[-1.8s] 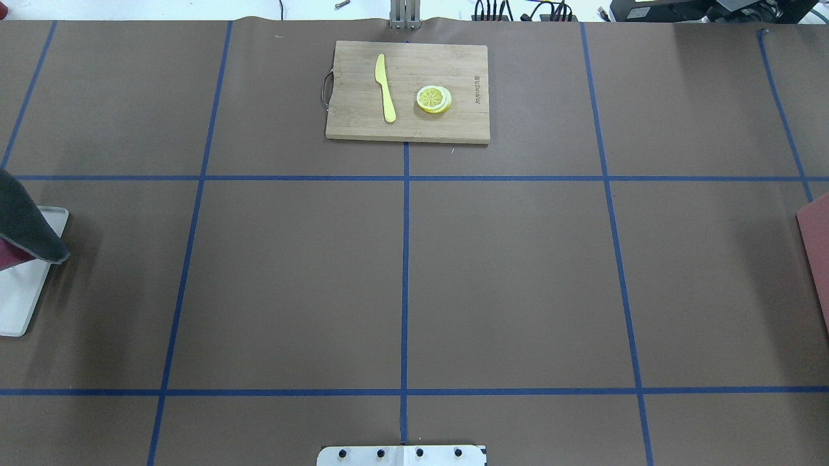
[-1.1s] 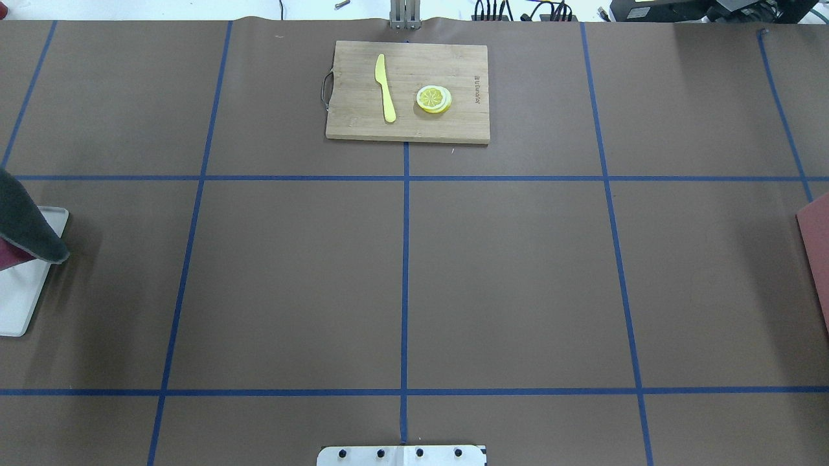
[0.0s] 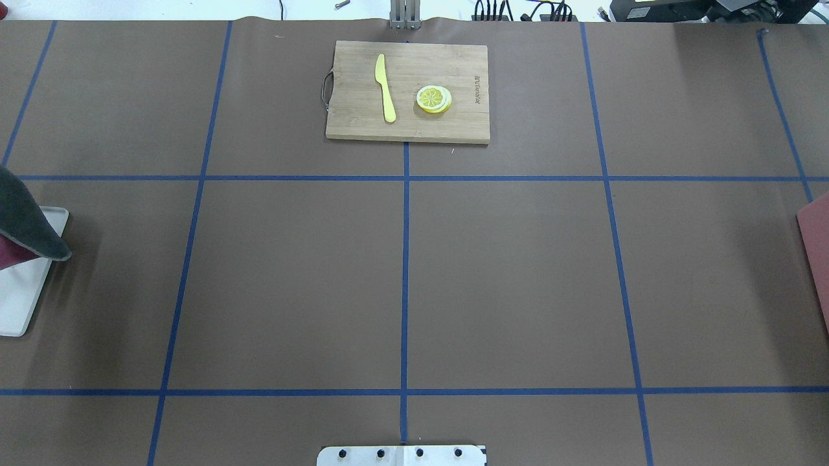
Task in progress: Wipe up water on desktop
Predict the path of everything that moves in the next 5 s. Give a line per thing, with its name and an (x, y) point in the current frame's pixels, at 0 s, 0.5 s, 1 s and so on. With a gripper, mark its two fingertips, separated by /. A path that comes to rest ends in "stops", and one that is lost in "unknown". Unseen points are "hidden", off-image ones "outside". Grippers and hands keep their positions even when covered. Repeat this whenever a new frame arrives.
grey and pink cloth: (22, 227) (23, 227) (23, 222) (16, 190) (75, 133) (137, 108) (198, 104) (279, 110) (339, 117) (380, 123) (396, 127)
robot's left gripper: outside outside outside outside (17, 84)/(17, 84) (121, 75)/(122, 74) (180, 75)/(182, 74) (259, 76)/(260, 74) (327, 84)/(328, 82) (364, 93)/(365, 91) (381, 93)/(382, 91)
robot's right gripper: outside outside outside outside outside outside (696, 117)/(749, 128) (560, 136)/(613, 145) (476, 171)/(532, 169) (453, 203)/(510, 184) (432, 212)/(490, 190)

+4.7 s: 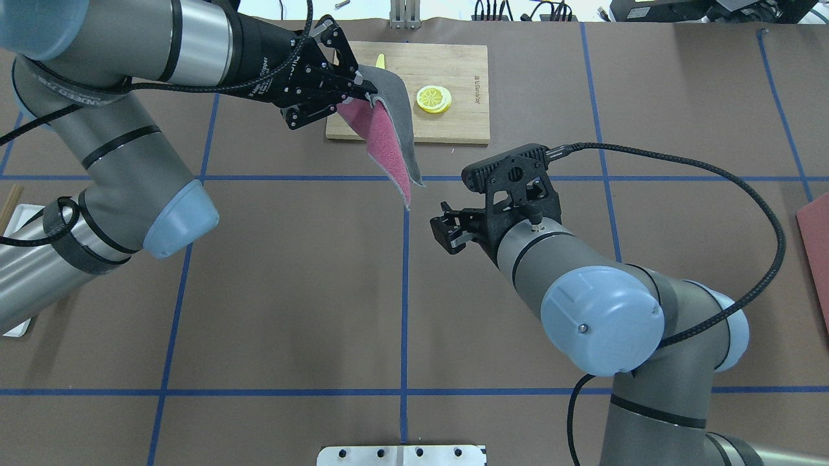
grey and pink cloth: (386, 126) (399, 128) (410, 134) (421, 145) (427, 152) (427, 153) (428, 151) (421, 149) (415, 164) (421, 221) (429, 226)
robot's left gripper: (370, 94)/(371, 92) (384, 93)/(385, 91) (397, 98)/(399, 96) (409, 115)/(410, 113) (413, 121)/(414, 119) (413, 122)/(414, 120) (412, 123)/(413, 121) (401, 122)/(403, 120) (385, 116)/(387, 113) (347, 111)/(359, 94) (276, 97)/(312, 50)
robot's right gripper: (445, 207)/(502, 187) (428, 213)/(486, 192) (422, 214)/(480, 194) (423, 211)/(472, 193) (427, 207)/(466, 193) (445, 199)/(447, 198) (444, 194)/(445, 194) stops

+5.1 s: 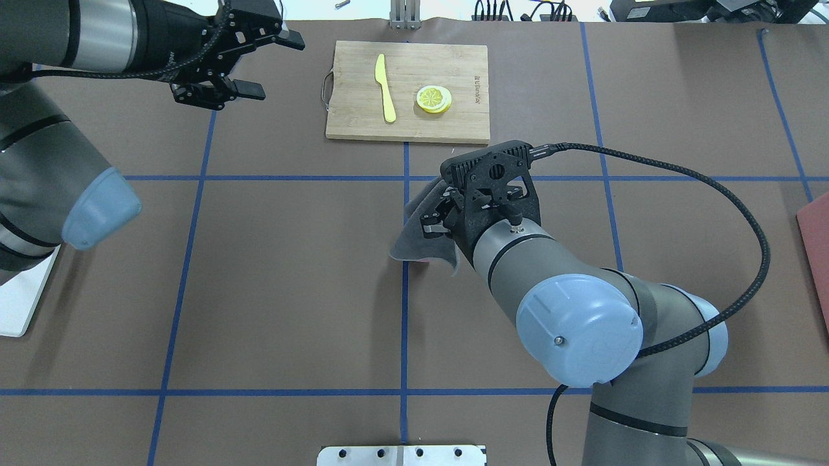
grey and pink cloth: (430, 227) (447, 209) (463, 191) (471, 189) (476, 190) (496, 204) (517, 221) (516, 215) (526, 206) (565, 199) (543, 205)
robot's left gripper: (264, 91)/(300, 46) (171, 61)/(217, 35) (54, 51)/(107, 54) outside outside outside outside stops
robot's right gripper: (448, 188)/(449, 187) (464, 166)/(466, 166) (479, 150)/(480, 150) (491, 146)/(492, 146) (494, 147)/(495, 147) (520, 149)/(522, 149) (548, 172)/(549, 171) (566, 181)/(567, 180) (599, 180)/(600, 179) (642, 182)/(643, 181) (553, 174)/(554, 174)

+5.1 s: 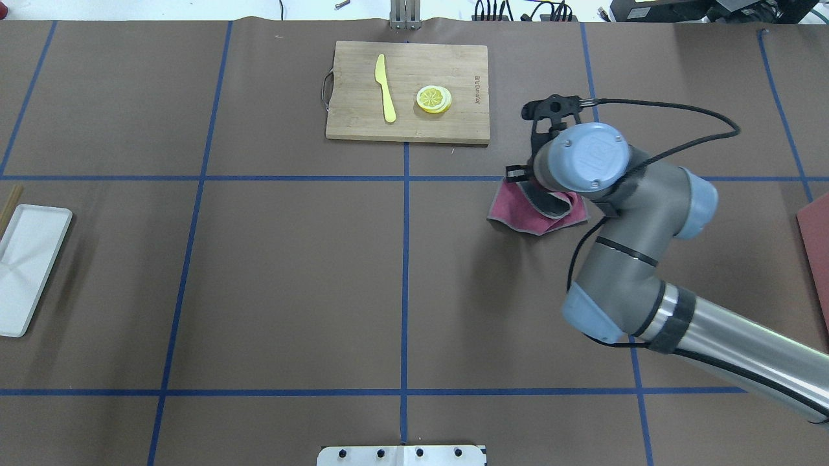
grey and pink cloth: (539, 206) (488, 223) (433, 201) (428, 204) (454, 214) (508, 202) (564, 194) (522, 203) (481, 207) (445, 199) (447, 176)
robot's right gripper: (533, 175)/(534, 175) (450, 192)/(450, 192) (386, 198)/(387, 198) (404, 199)/(405, 199) (502, 182)/(503, 182) (613, 182)/(614, 182) (639, 175)/(640, 175) (507, 178)/(508, 178) (417, 195)/(417, 195) (380, 178)/(381, 179) (485, 127)/(486, 128)

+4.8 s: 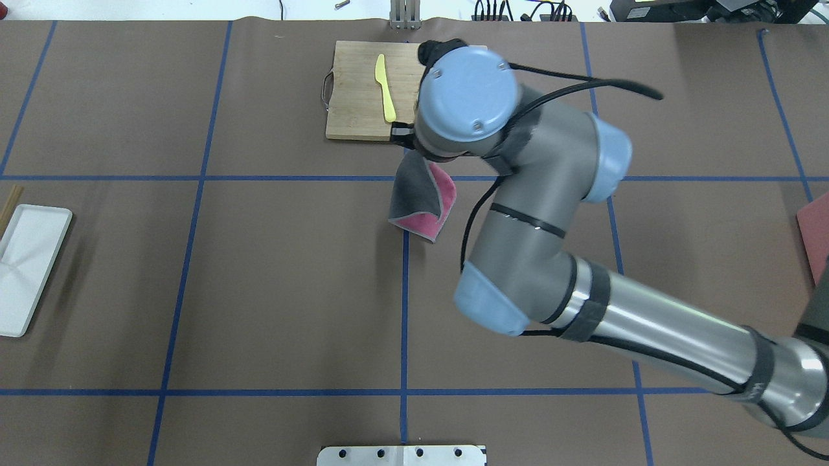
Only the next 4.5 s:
grey and pink cloth: (422, 194) (509, 157) (688, 167) (760, 212) (821, 250) (821, 252) (822, 251) (824, 251) hidden hidden
robot's right gripper: (430, 148)/(431, 148) (584, 110)/(585, 110) (760, 127)/(761, 127) outside outside outside outside outside outside outside

